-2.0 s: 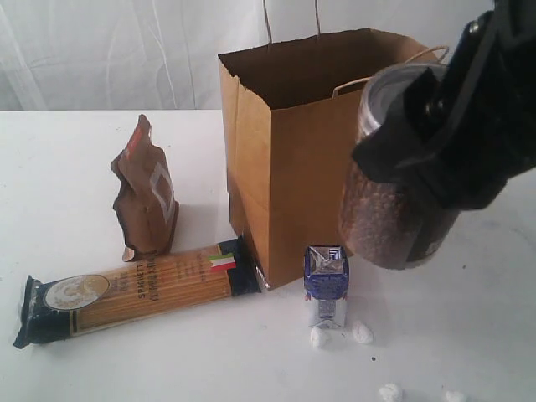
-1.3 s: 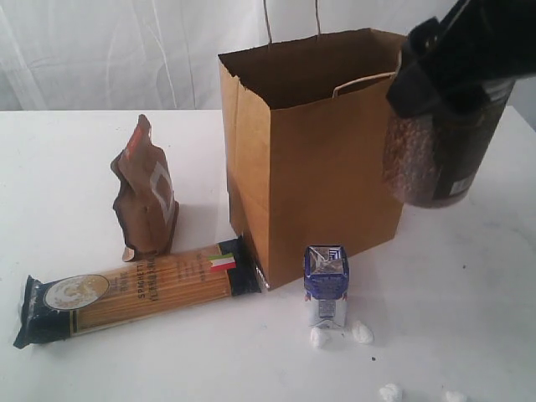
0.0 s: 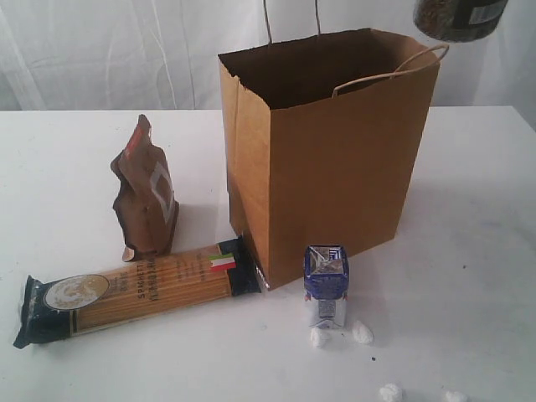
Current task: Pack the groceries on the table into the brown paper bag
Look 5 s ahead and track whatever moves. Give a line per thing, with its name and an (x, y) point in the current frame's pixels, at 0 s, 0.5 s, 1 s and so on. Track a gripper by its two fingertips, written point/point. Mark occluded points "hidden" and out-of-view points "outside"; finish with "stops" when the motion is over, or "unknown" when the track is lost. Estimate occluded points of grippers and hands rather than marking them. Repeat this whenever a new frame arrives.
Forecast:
clear can with silver pull-tab lid: (461, 12) (379, 17) (324, 40) (304, 93) hidden hidden (304, 114) (301, 108) (303, 123) (302, 109) (298, 113)
robot's right gripper: outside outside (284, 15)/outside (253, 57)/(308, 23) (233, 98)/(281, 63) (239, 95)/(293, 66) (258, 80)/(314, 54) (257, 68)/(315, 42) (255, 85)/(311, 59) (257, 68)/(315, 42) (251, 53)/(317, 24)

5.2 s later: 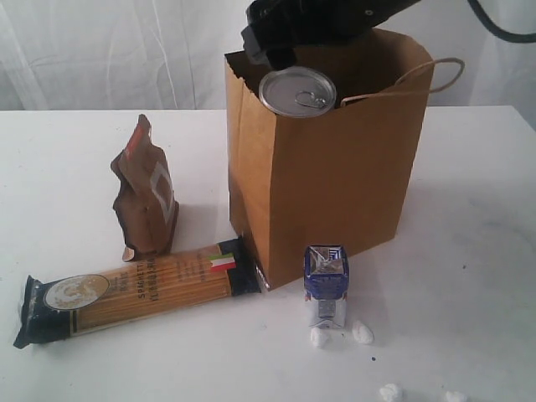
robot's right gripper: (251, 53)/(316, 24) (256, 38)/(323, 8) outside outside (505, 200)/outside (415, 329)/(466, 282) (411, 400)/(455, 351) outside/(494, 388) outside outside outside

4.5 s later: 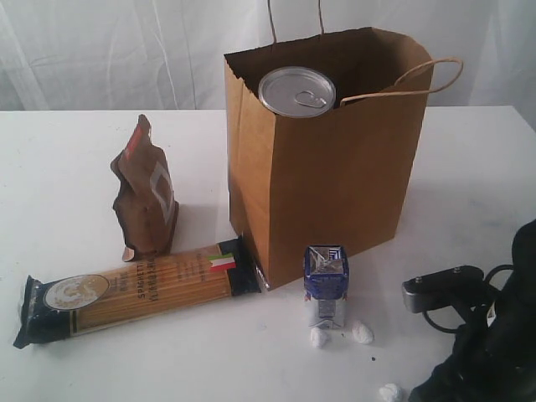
small white lump: hidden hidden (441, 312) (445, 255) (450, 197) (473, 118) hidden hidden (369, 18) hidden hidden
robot's right gripper: outside outside (445, 331)/(449, 329) (442, 251)/(446, 249) (444, 220)/(448, 219) (479, 140)/(483, 138) outside (392, 12)/(396, 11) (370, 36)/(382, 32) outside outside

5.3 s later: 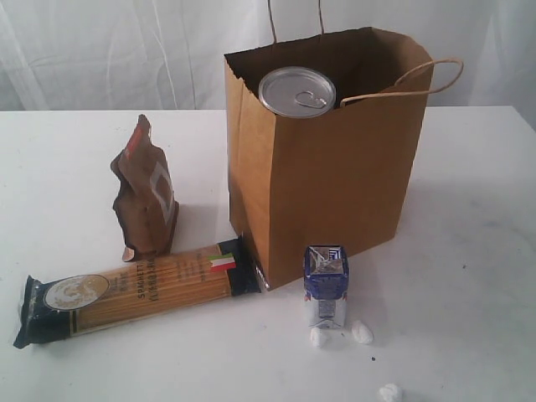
small white lump: (390, 393) (390, 393) (390, 393) (390, 393) (390, 393) hidden hidden (424, 294) (477, 171) hidden hidden
robot's right gripper: outside outside (528, 318)/(529, 318) (481, 389)/(503, 377) outside/(448, 377) outside/(420, 397) outside/(404, 393) (398, 342)/(404, 338) (487, 197)/(494, 193) outside outside

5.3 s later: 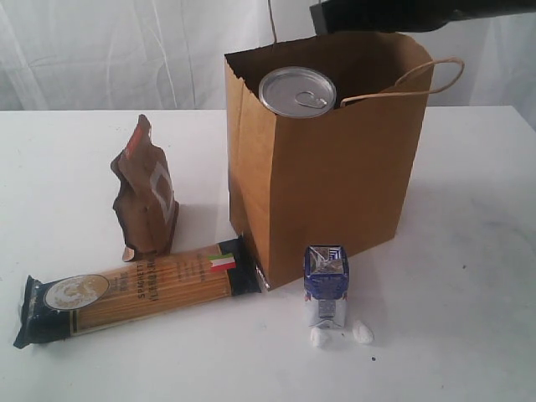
small white lump: (363, 332) (363, 332) (363, 332) (363, 332) (363, 332) (363, 332) (363, 332) (363, 332) hidden hidden (420, 271)
robot's right gripper: (356, 0)/outside (348, 19)/(354, 18) (320, 23)/(360, 10) outside outside (480, 316)/(525, 288) (415, 350)/(453, 328) (369, 368)/(400, 340) (352, 355)/(379, 330) (372, 348)/(377, 345) (420, 286)/(424, 283)

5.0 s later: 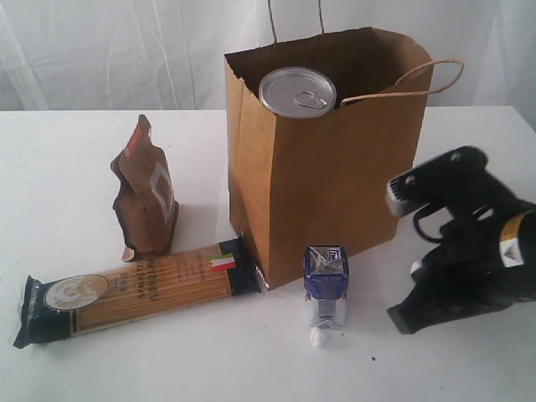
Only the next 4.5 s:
small white lump: (420, 271) (512, 155) hidden hidden hidden hidden hidden hidden hidden hidden
robot's right gripper: (420, 286)/(424, 283) (510, 167)/(515, 164) outside outside (387, 2)/(391, 1) (356, 26)/(360, 25) (345, 2)/outside outside outside (393, 376)/(434, 348)

